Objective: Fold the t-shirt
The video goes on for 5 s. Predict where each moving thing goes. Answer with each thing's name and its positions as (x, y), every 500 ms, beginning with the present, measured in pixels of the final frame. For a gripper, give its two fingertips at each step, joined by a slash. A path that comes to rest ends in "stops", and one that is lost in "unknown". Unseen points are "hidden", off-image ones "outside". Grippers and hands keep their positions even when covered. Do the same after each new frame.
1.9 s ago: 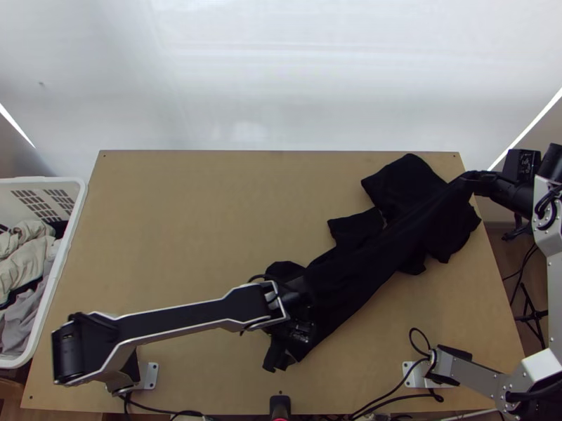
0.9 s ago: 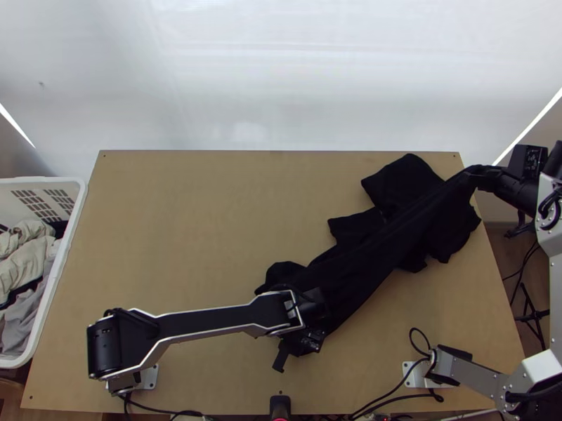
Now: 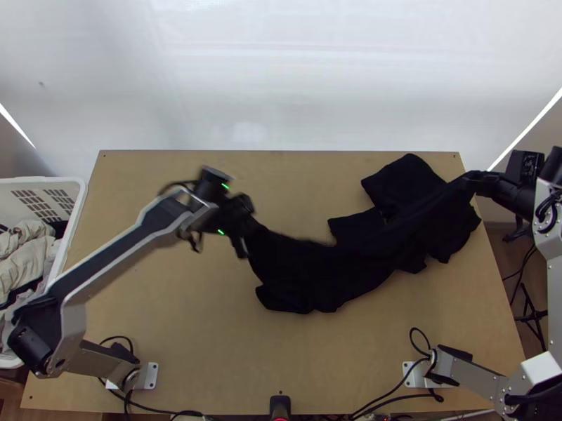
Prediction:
black t-shirt with white logo: (351, 253) (350, 250) (350, 252) (350, 253) (350, 253) (350, 253) (350, 253) (334, 235) (321, 191) (285, 174) (290, 214)
robot's left gripper: (261, 230)/(261, 230) (243, 232)/(243, 233) (239, 240)/(250, 262) (238, 256)/(243, 282) (244, 253)/(247, 280) (248, 252)/(251, 278) (255, 258)/(255, 260) (232, 192)/(232, 192) (141, 131)/(141, 131) (39, 122)/(39, 122) outside
robot's right gripper: (473, 173)/(473, 173) (470, 182)/(470, 182) (464, 192)/(464, 192) (461, 199)/(461, 199) (462, 203)/(462, 203) (461, 203)/(461, 203) (460, 202)/(460, 202) (466, 193)/(466, 193) (487, 156)/(487, 156) (541, 124)/(541, 124) outside

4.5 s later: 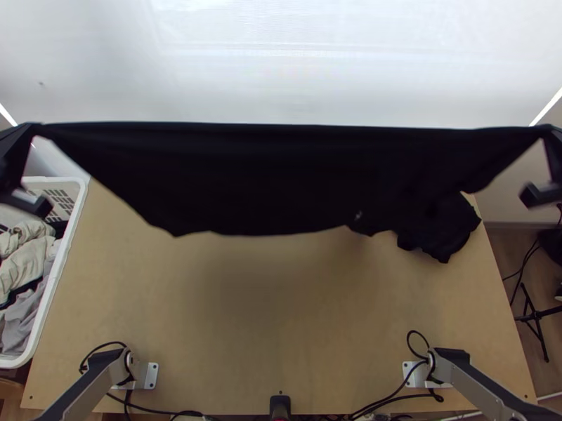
black t-shirt with white logo: (285, 174) (290, 214) (295, 254) (297, 283) (289, 255) (280, 233) (275, 229) (274, 233) stops
robot's left gripper: (39, 122)/(39, 122) outside (89, 219)/(89, 219) (151, 217)/(151, 217) (162, 184)/(162, 184) (157, 166)/(157, 166) (140, 163)/(162, 164) (139, 165)/(165, 171) (142, 180)/(169, 193) (147, 188)/(175, 203) (146, 190)/(174, 206)
robot's right gripper: (541, 124)/(541, 124) outside (490, 200)/(490, 200) (418, 185)/(418, 185) (393, 159)/(393, 159) (377, 141)/(377, 141) (365, 139)/(381, 134) (378, 185)/(404, 182) (380, 258)/(407, 252) (389, 266)/(395, 266) (385, 263)/(392, 262)

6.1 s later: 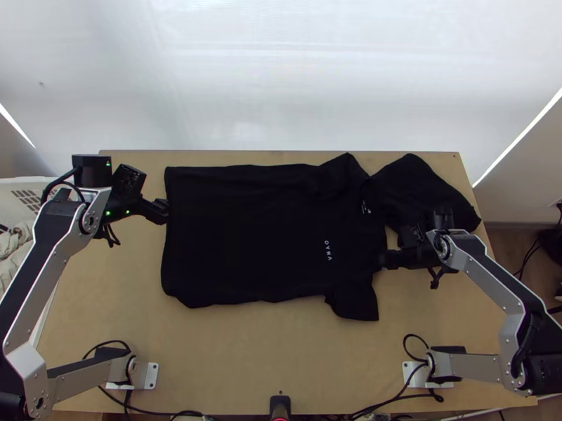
robot's left gripper: (140, 188)/(169, 204) (137, 187)/(167, 202) (146, 224)/(170, 245) (149, 280)/(165, 304) (157, 287)/(171, 312) (175, 285)/(190, 306) (183, 274)/(199, 292) (197, 255)/(214, 272) (191, 251)/(208, 269) (182, 270)/(195, 293) (194, 266)/(204, 284)
robot's right gripper: (377, 263)/(387, 262) (380, 264)/(382, 264) (387, 249)/(387, 249) (388, 241)/(388, 241) (396, 231)/(396, 231) (398, 228)/(398, 228) (397, 227)/(397, 227) (395, 233)/(395, 233) (394, 239)/(394, 239) stops

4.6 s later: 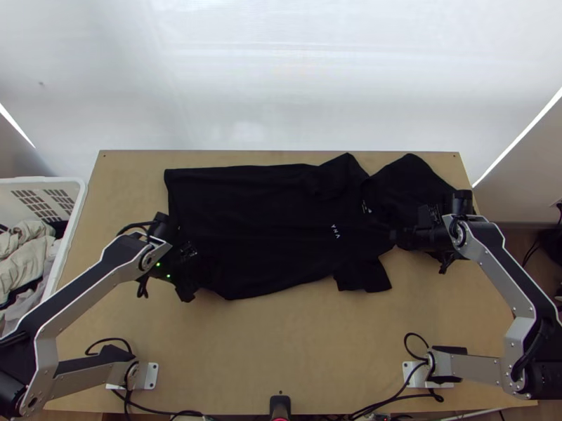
black t-shirt with white logo: (279, 226) (279, 226) (279, 226) (279, 226) (278, 217) (270, 198) (274, 183) (282, 240) (288, 288) (294, 276) (292, 272)
robot's left gripper: (185, 270)/(197, 291) (195, 266)/(205, 284) (201, 267)/(211, 285) (207, 275)/(212, 284) (182, 232)/(182, 232) (135, 203)/(135, 203) (76, 145)/(76, 145) (5, 191)/(5, 191) (119, 210)/(119, 210) (163, 219)/(163, 219) (170, 199)/(170, 199)
robot's right gripper: (392, 240)/(392, 240) (392, 240)/(392, 240) (393, 238)/(394, 238) (395, 237)/(395, 237) (397, 235)/(397, 236) (398, 216)/(398, 216) (455, 135)/(455, 135) (558, 213)/(558, 213) (451, 182)/(451, 182) (396, 185)/(397, 185) (378, 178)/(378, 178)

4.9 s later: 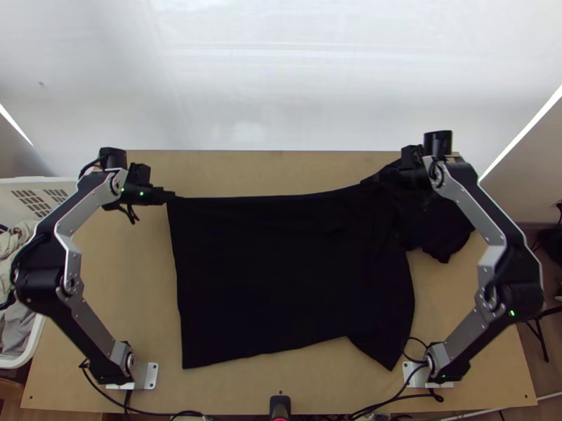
black t-shirt with white logo: (292, 271) (291, 275) (292, 282) stops
robot's left gripper: (170, 200)/(170, 200) (171, 218)/(171, 218) (174, 251)/(174, 251) (177, 264)/(177, 264) (163, 263)/(178, 279) (169, 269)/(183, 290) (169, 261)/(183, 283) (168, 257)/(182, 278) (167, 256)/(182, 278) (162, 305)/(164, 336) (192, 329)/(180, 364)
robot's right gripper: (379, 179)/(379, 179) (386, 195)/(386, 195) (397, 217)/(397, 217) (391, 228)/(402, 229) (387, 267)/(415, 267) (395, 299)/(417, 305) (401, 303)/(417, 310) (401, 302)/(415, 308) (406, 300)/(408, 301) (406, 296)/(406, 296) (404, 290)/(404, 290)

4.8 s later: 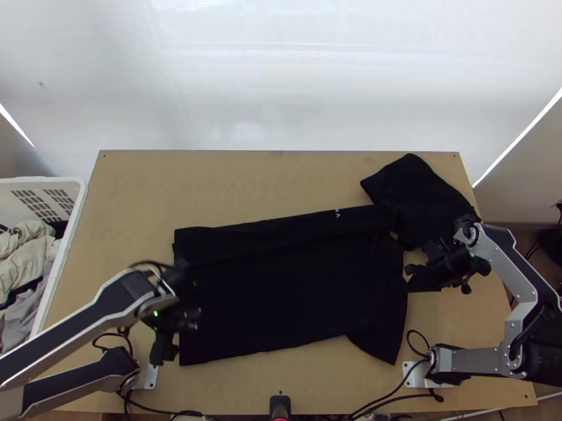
black t-shirt with white logo: (291, 282) (291, 282) (291, 282) (292, 278) (291, 269) (287, 261) (283, 258) (280, 255) (277, 251) stops
robot's left gripper: (183, 318)/(175, 352) (190, 342)/(175, 375) (189, 357)/(188, 359) (194, 338)/(194, 338) (186, 308)/(186, 308) (183, 282)/(183, 282) (181, 275)/(181, 275) (174, 270)/(174, 270) (172, 258)/(172, 258) (177, 245)/(182, 253) (157, 243)/(172, 258)
robot's right gripper: (404, 292)/(404, 292) (405, 287)/(405, 287) (404, 284)/(405, 284) (406, 283)/(406, 283) (406, 260)/(407, 260) (396, 235)/(396, 235) (386, 229)/(386, 230) (379, 221)/(380, 221) (382, 213)/(382, 213) (376, 209)/(384, 211) (334, 222)/(360, 221)

